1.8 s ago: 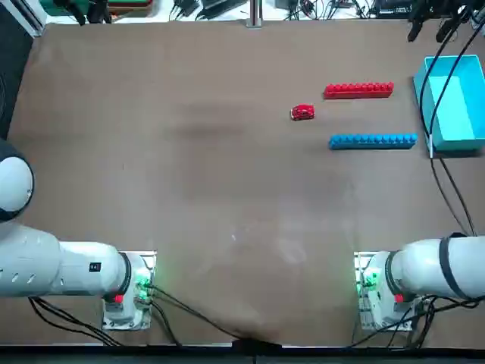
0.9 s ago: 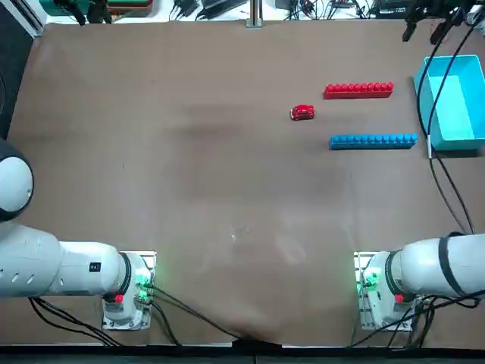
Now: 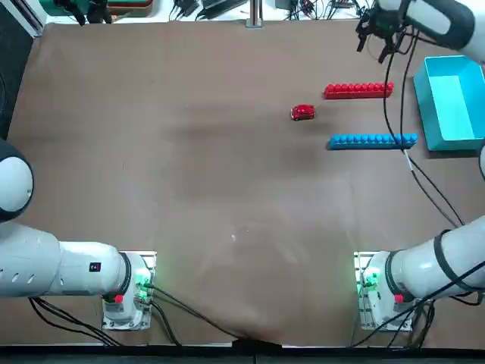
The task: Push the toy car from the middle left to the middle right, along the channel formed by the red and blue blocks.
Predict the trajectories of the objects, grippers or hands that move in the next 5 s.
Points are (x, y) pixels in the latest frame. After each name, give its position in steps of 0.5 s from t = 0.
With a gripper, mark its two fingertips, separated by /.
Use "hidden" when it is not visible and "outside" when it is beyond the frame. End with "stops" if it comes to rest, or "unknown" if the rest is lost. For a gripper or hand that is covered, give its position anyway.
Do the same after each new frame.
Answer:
right gripper: (359, 51)/(380, 62) (345, 56)/(363, 72) (333, 67)/(347, 84) (322, 78)/(331, 96) (314, 89)/(320, 107) (311, 95)/(315, 112) (308, 100)/(313, 115) (307, 100)/(311, 116) stops

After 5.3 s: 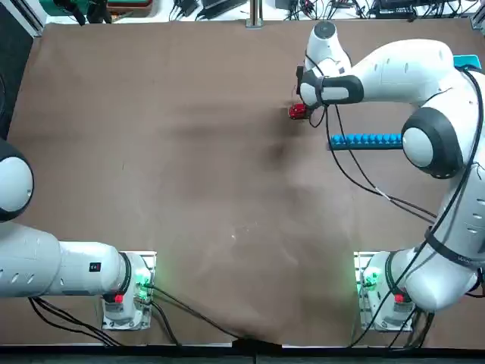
red toy car: (299, 111) (296, 111) (291, 111) (286, 110) (282, 110) (279, 110) (306, 110) (344, 110) (396, 110) (405, 111) (405, 111)
right gripper: (304, 102)/(307, 117) (300, 102)/(303, 117) (296, 102)/(299, 117) (290, 102)/(293, 117) (287, 102)/(290, 117) (283, 102)/(286, 117) (285, 92)/(288, 109) (287, 84)/(290, 102) (291, 77)/(295, 96) (309, 63)/(313, 82) (330, 46)/(342, 64)

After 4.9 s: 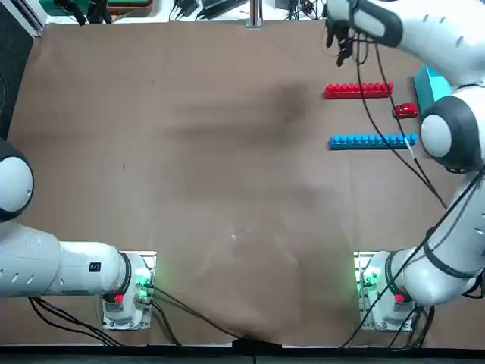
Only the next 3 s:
right gripper: (328, 47)/(339, 66) (342, 43)/(357, 56) (355, 38)/(376, 46) (368, 35)/(394, 37) (380, 33)/(407, 32) (394, 32)/(422, 30) (408, 31)/(437, 28)

